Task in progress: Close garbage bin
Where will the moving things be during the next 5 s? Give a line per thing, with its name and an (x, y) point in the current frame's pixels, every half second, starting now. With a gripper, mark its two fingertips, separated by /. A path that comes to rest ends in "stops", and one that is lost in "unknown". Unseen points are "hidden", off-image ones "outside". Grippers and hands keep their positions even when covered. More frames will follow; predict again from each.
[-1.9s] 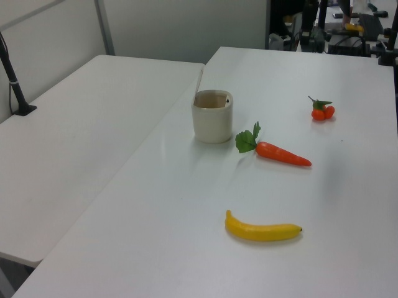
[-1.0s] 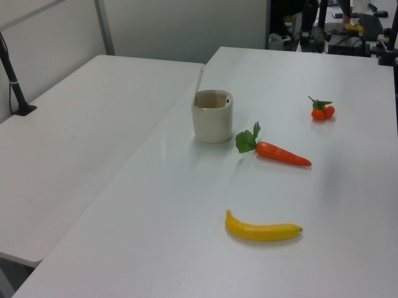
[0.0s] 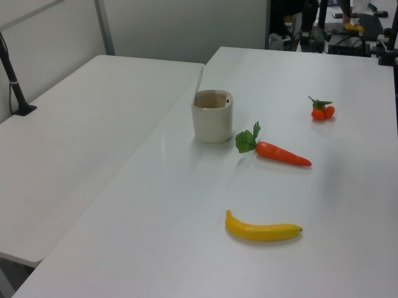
gripper: (307, 34)/(303, 45) (307, 35)/(303, 46) (302, 41)/(299, 49) (295, 47)/(295, 47) (279, 47)/(279, 48) (251, 40)/(251, 40) (223, 39)/(223, 39) (206, 46)/(205, 46) (196, 60)/(196, 60) (196, 65)/(196, 65) (198, 69)/(198, 69)

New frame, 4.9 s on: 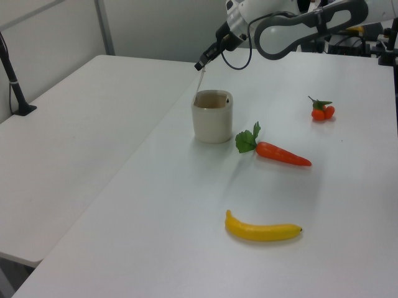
white bin lid: (200, 86) (203, 88) (207, 93) (211, 97) stops
gripper: (197, 68)/(197, 68) (204, 74)/(204, 74) (213, 81)/(213, 81) (217, 90)/(217, 90) (220, 96)/(219, 97) (220, 98)/(220, 98) (220, 97)/(220, 97) (236, 78)/(235, 80) (277, 53)/(266, 60) (304, 39)/(293, 47) (303, 42)/(297, 52)

